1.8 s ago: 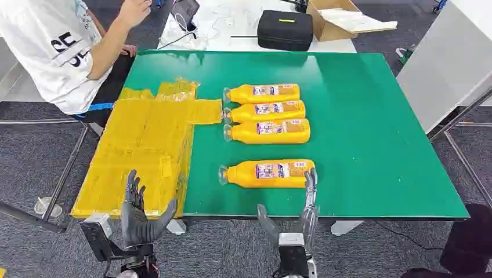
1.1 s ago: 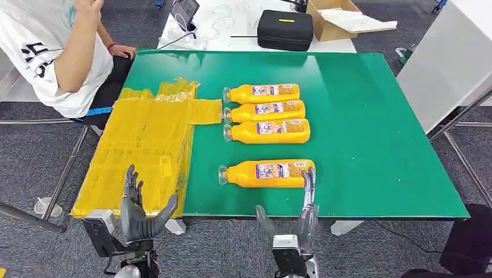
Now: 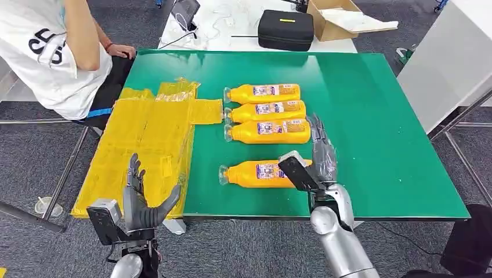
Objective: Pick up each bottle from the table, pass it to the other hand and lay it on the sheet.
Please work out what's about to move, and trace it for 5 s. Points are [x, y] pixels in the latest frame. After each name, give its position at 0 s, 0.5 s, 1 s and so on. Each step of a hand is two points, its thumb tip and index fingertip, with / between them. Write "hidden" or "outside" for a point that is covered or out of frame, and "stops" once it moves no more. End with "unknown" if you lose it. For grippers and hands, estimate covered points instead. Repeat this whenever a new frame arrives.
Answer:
orange detergent bottle: [268, 174] [268, 174] [268, 174] [268, 174] [265, 170] [261, 166] [258, 162] [238, 168] [218, 175] [198, 181] [200, 180]
left robot hand: [179, 185]/[135, 154] [181, 183]/[138, 152] [183, 180]/[143, 151] [187, 182]/[149, 151] [188, 184]/[151, 153] [189, 186]/[152, 156] [189, 187]/[153, 158] [197, 188]/[165, 153] [206, 188]/[178, 147] [214, 189]/[190, 142] [218, 190]/[202, 149]
right robot hand: [288, 160]/[310, 117] [271, 177]/[278, 132] [274, 179]/[274, 138] [285, 186]/[276, 147] [285, 186]/[275, 149] [282, 183]/[274, 151] [278, 181]/[273, 152] [256, 194]/[254, 159] [235, 206]/[236, 166] [213, 219]/[218, 174] [213, 217]/[217, 170]
human hand (person's right) on the left: outside [125, 31]/[133, 37] [131, 58]/[136, 61] [128, 75]/[133, 79] [127, 79]/[132, 83] stops

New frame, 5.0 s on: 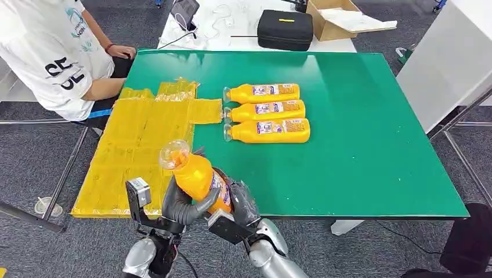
orange detergent bottle: [200, 180] [197, 181] [172, 170] [143, 137] [144, 134] [150, 150] [147, 160] [146, 165] stops
orange detergent bottle: [268, 131] [268, 131] [268, 131] [268, 131] [268, 131] [280, 154] [288, 173] [287, 179] stops
left robot hand: [218, 190]/[202, 149] [215, 190]/[200, 154] [184, 166]/[167, 137] [160, 143]/[139, 109] [155, 146]/[156, 113] [159, 163]/[174, 135] [164, 174]/[176, 143] [171, 183]/[179, 146] [167, 166]/[165, 133] [144, 146]/[127, 122] [138, 156]/[104, 135]
right robot hand: [213, 217]/[217, 170] [211, 218]/[213, 168] [205, 201]/[223, 153] [239, 188]/[247, 130] [223, 187]/[239, 120] [196, 193]/[222, 126] [189, 198]/[214, 134] [186, 200]/[208, 137] [202, 189]/[220, 134] [227, 178]/[238, 138] [258, 184]/[270, 151]
human hand (person's right) on the left: [127, 79]/[131, 84] [127, 79]/[131, 84] [127, 79]/[131, 84] [118, 48]/[124, 55] [189, 77]/[188, 89] [260, 141]/[249, 155] [272, 158]/[261, 172] [239, 106]/[237, 119] [130, 14]/[137, 16] [115, 28]/[122, 33] [115, 117]/[123, 127]

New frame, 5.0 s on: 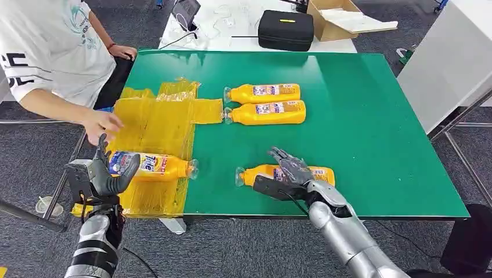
orange detergent bottle: [146, 167] [148, 154] [156, 88] [157, 86] stops
orange detergent bottle: [287, 179] [287, 179] [288, 177] [275, 152] [271, 130] [245, 146] [213, 163] [205, 168] [201, 172] [198, 172] [168, 151]
orange detergent bottle: [266, 112] [266, 112] [266, 112] [266, 112] [266, 112] [266, 112] [266, 112] [266, 112] [266, 112] [266, 112] [269, 135]
left robot hand: [138, 156]/[104, 135] [143, 161]/[105, 136] [145, 162]/[107, 137] [162, 165]/[129, 138] [177, 168]/[151, 136] [200, 178]/[176, 142] [213, 187]/[198, 141] [215, 187]/[205, 137] [217, 183]/[208, 146] [214, 179]/[208, 150] [185, 157]/[169, 132]
right robot hand: [258, 184]/[270, 151] [277, 190]/[284, 154] [301, 194]/[302, 157] [288, 176]/[298, 140] [280, 161]/[301, 126] [256, 178]/[274, 142] [226, 196]/[238, 158] [215, 202]/[226, 164] [211, 204]/[220, 167] [207, 205]/[213, 163] [222, 195]/[227, 145]
human hand (person's right) on the left: [115, 117]/[123, 127] [127, 136]/[112, 151] [129, 81]/[131, 94] [129, 81]/[134, 93] [129, 80]/[137, 92] [129, 78]/[137, 91] [129, 78]/[137, 91] [129, 78]/[137, 91] [129, 78]/[137, 91] [151, 72]/[159, 82] [191, 103]/[198, 115]

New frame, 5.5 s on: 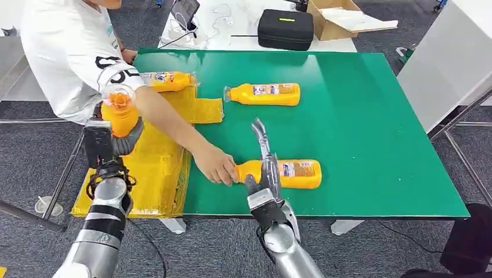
orange detergent bottle: [121, 120] [120, 144] [122, 159] [127, 165] [135, 168] [140, 170] [140, 170] [142, 162] [150, 115] [155, 99] [155, 98]
left robot hand: [141, 121]/[104, 104] [135, 153]/[131, 127] [134, 172]/[143, 141] [139, 178]/[150, 149] [155, 186]/[165, 149] [175, 196]/[180, 149] [159, 161]/[131, 126] [131, 154]/[83, 130] [131, 155]/[84, 130] [137, 155]/[92, 130] [144, 155]/[100, 131]
right robot hand: [249, 177]/[254, 123] [256, 174]/[255, 119] [258, 174]/[253, 118] [255, 173]/[247, 118] [251, 171]/[241, 120] [248, 170]/[237, 123] [233, 177]/[241, 135] [258, 182]/[272, 149] [274, 184]/[284, 150] [285, 186]/[283, 147] [288, 186]/[282, 146]
human hand (person's right) on the left: [233, 160]/[238, 178] [220, 84]/[228, 96] [159, 38]/[165, 47] [117, 29]/[122, 38] [113, 33]/[119, 43] [111, 35]/[116, 45] [108, 38]/[115, 47] [122, 119]/[118, 134] [131, 100]/[134, 112] [130, 83]/[138, 95] [130, 76]/[138, 72]

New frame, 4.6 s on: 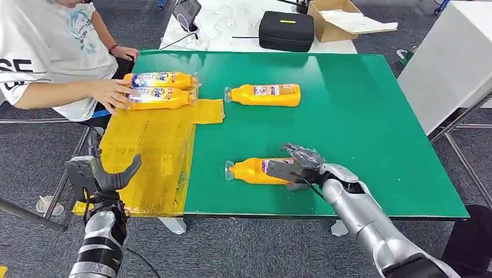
orange detergent bottle: [274, 171] [274, 168] [263, 157] [277, 129] [252, 144] [217, 162] [204, 171] [195, 179] [174, 167] [150, 149] [120, 133]
orange detergent bottle: [263, 94] [263, 94] [263, 94] [263, 94] [263, 94] [263, 94] [270, 122] [279, 158] [279, 169] [278, 173] [278, 175]
left robot hand: [138, 155]/[93, 130] [145, 155]/[102, 131] [153, 158]/[113, 134] [173, 165]/[145, 136] [204, 182]/[194, 140] [215, 188]/[198, 151] [212, 184]/[199, 155] [208, 180]/[201, 156] [191, 164]/[171, 148] [172, 145]/[132, 137] [147, 131]/[111, 113]
right robot hand: [288, 187]/[283, 147] [288, 185]/[282, 145] [281, 178]/[277, 146] [283, 158]/[300, 126] [258, 173]/[276, 138] [227, 192]/[241, 156] [214, 203]/[224, 164] [205, 212]/[213, 171] [213, 197]/[224, 153] [225, 175]/[241, 129] [258, 162]/[274, 110]
human hand (person's right) on the left: [129, 81]/[138, 94] [130, 75]/[138, 66] [109, 39]/[118, 42] [96, 20]/[106, 32] [153, 36]/[161, 30] [239, 73]/[237, 78] [261, 111]/[257, 122] [267, 148]/[263, 162] [228, 108]/[227, 121] [178, 50]/[182, 59] [124, 22]/[133, 26]

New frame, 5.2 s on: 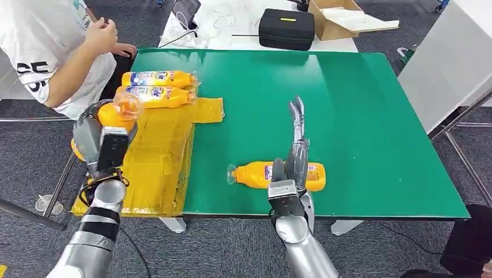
orange detergent bottle: [106, 127] [135, 151] [138, 160] [142, 164] [144, 152] [145, 140] [147, 127] [149, 121] [150, 115] stops
orange detergent bottle: [278, 175] [278, 175] [278, 175] [278, 175] [278, 174] [279, 173] [280, 171] [280, 170] [280, 168] [281, 161] [282, 153]
left robot hand: [135, 126]/[108, 101] [143, 165]/[156, 134] [150, 174]/[161, 146] [164, 180]/[173, 144] [156, 168]/[151, 136] [149, 156]/[130, 128] [141, 144]/[108, 121] [139, 145]/[104, 123] [139, 145]/[101, 125] [144, 146]/[109, 127] [149, 146]/[117, 129]
right robot hand: [278, 160]/[291, 103] [274, 158]/[280, 101] [250, 160]/[271, 105] [228, 161]/[262, 109] [237, 167]/[264, 122] [246, 173]/[266, 134] [254, 179]/[268, 147] [269, 183]/[272, 146] [282, 185]/[276, 145] [287, 177]/[282, 142] [292, 168]/[288, 138]
human hand (person's right) on the left: [102, 18]/[112, 21] [86, 13]/[96, 17] [100, 32]/[109, 38] [110, 81]/[114, 89] [114, 91]/[113, 102] [118, 101]/[113, 116] [121, 111]/[112, 129] [114, 82]/[114, 94] [109, 61]/[115, 69] [114, 73]/[117, 82] [119, 86]/[120, 95]

